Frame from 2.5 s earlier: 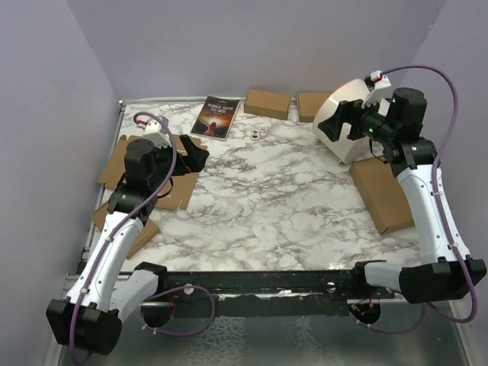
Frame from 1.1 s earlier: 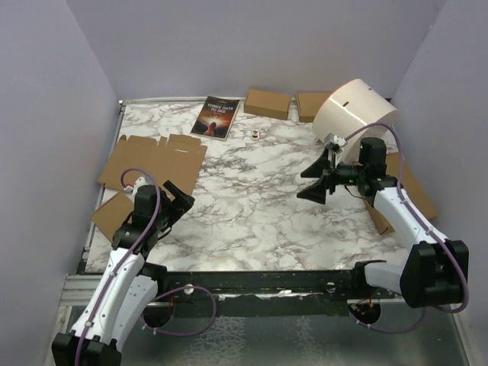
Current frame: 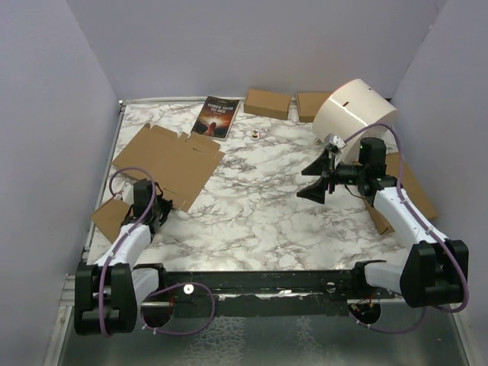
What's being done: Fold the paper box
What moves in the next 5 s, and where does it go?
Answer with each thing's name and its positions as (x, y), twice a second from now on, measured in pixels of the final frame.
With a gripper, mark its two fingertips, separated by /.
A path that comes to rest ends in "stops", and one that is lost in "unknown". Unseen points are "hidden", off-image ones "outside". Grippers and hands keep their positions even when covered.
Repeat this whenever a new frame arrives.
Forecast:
unfolded brown cardboard box: (169, 165) (218, 164) (261, 171) (278, 162) (280, 161) (284, 162) (283, 152) (281, 152) stops
robot's left gripper: (170, 202)/(170, 202) (202, 201)/(202, 201) (228, 207)/(228, 207) (231, 198)/(231, 198) (233, 197)/(233, 197) (236, 199)/(236, 199) (225, 190)/(241, 199) (202, 137)/(220, 146) (228, 92)/(233, 106) (244, 100)/(245, 113) (259, 113)/(259, 116)
robot's right gripper: (298, 192)/(302, 172) (297, 198)/(300, 179) (304, 188)/(314, 175) (320, 177)/(332, 168) (315, 183)/(322, 176) (315, 182)/(318, 179) (318, 176)/(319, 175) stops

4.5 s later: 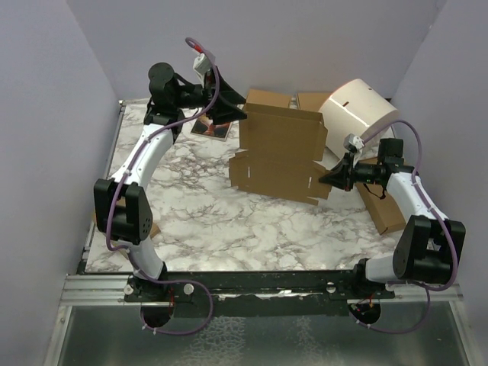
unfolded brown cardboard box: (281, 155) (280, 155) (278, 156) (278, 156) (276, 158) (271, 170) (266, 181) (265, 185) (268, 184) (271, 182) (273, 182)
robot's left gripper: (244, 100)/(245, 113) (259, 113)/(259, 116) (255, 118)/(255, 118) (249, 123)/(250, 129) (251, 122)/(252, 127) (250, 126)/(250, 126) (238, 151)/(238, 151) (230, 168)/(230, 168) (235, 166)/(235, 166) stops
robot's right gripper: (320, 179)/(320, 178) (320, 179)/(320, 178) (319, 177)/(320, 176) (320, 171)/(321, 170) (318, 175)/(318, 173) (319, 172)/(319, 171) (303, 173)/(304, 170) (307, 170)/(308, 156) (319, 146)/(320, 142) (317, 160)/(317, 156) (310, 169)/(310, 163)

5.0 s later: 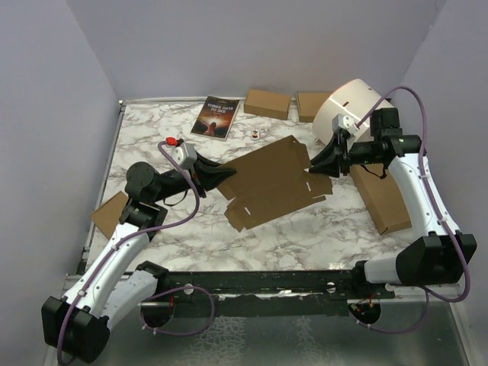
unfolded brown cardboard box: (273, 182) (274, 179) (276, 181) (277, 183) (276, 183) (260, 166) (259, 159) (264, 156) stops
robot's left gripper: (236, 169)/(236, 169) (236, 169)/(236, 169) (238, 169)/(238, 169) (238, 168)/(238, 168) (238, 168)/(238, 168) (219, 153)/(219, 153) (217, 142)/(217, 142) (217, 140)/(217, 140) stops
robot's right gripper: (310, 169)/(310, 163) (307, 175)/(307, 166) (306, 177)/(305, 168) (305, 176)/(304, 172) (304, 177)/(304, 172) (335, 156)/(343, 137) (341, 151)/(345, 148) (334, 162)/(337, 158) (330, 174)/(331, 167) (329, 177)/(330, 169) (327, 179)/(328, 172)

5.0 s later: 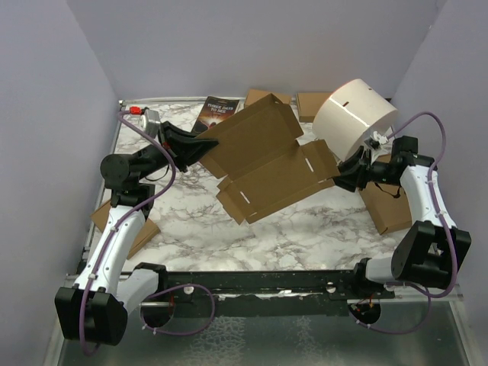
unfolded brown cardboard box: (264, 159) (263, 158) (261, 157) (255, 146) (258, 153) (260, 153) (262, 156) (261, 157) (260, 156) stops
robot's right gripper: (327, 179)/(328, 172) (325, 182)/(326, 175) (322, 179)/(326, 170) (319, 182)/(322, 174) (334, 159)/(335, 157) (327, 165)/(328, 163) (323, 172)/(324, 169) (322, 176)/(323, 173) (322, 178)/(323, 174) (322, 181)/(322, 177) (317, 184)/(317, 179)

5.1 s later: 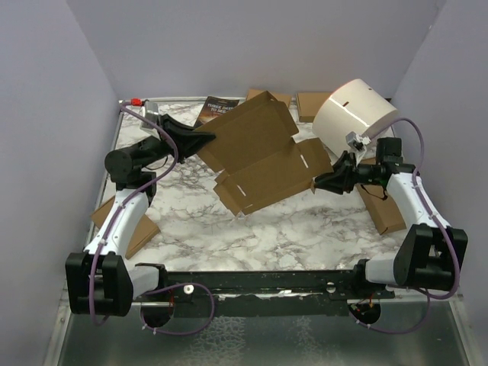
unfolded brown cardboard box: (261, 153) (260, 149) (259, 147) (259, 144) (258, 142) (258, 141) (258, 141) (259, 139) (259, 138) (260, 137) (262, 133)
robot's left gripper: (214, 132)/(214, 132) (214, 136)/(214, 136) (214, 137)/(214, 137) (212, 133)/(212, 133) (210, 131)/(210, 131) (210, 127)/(210, 127) (210, 127)/(210, 127) (210, 125)/(210, 125) (209, 122)/(209, 122) (210, 122)/(210, 122) (207, 117)/(207, 117)
robot's right gripper: (315, 184)/(315, 179) (314, 178)/(315, 172) (315, 173)/(316, 165) (315, 171)/(318, 160) (316, 167)/(318, 155) (317, 167)/(318, 155) (317, 169)/(317, 159) (316, 172)/(316, 163) (316, 168)/(317, 160) stops

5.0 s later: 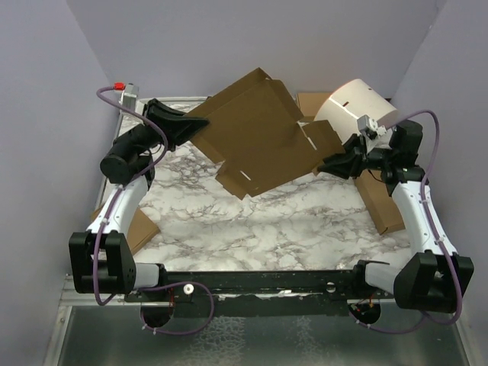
unfolded brown cardboard box: (262, 133) (261, 130) (261, 128) (261, 132) (263, 136) (263, 131) (256, 112) (259, 109) (261, 112) (263, 114) (267, 115)
robot's left gripper: (207, 117)/(207, 117) (203, 114)/(203, 114) (203, 111)/(203, 111) (207, 121)/(207, 121) (209, 131)/(209, 131) (206, 127)/(206, 127) (198, 116)/(198, 116) (198, 115)/(198, 115) (202, 117)/(202, 117) (203, 118)/(203, 118) (227, 127)/(227, 127)
robot's right gripper: (318, 167)/(318, 161) (319, 161)/(319, 158) (319, 158)/(319, 157) (316, 173)/(318, 156) (320, 163)/(328, 137) (315, 175)/(323, 155) (311, 171)/(316, 159) (309, 161)/(310, 145) (311, 152)/(311, 141) (310, 148)/(311, 145) (308, 144)/(309, 144)

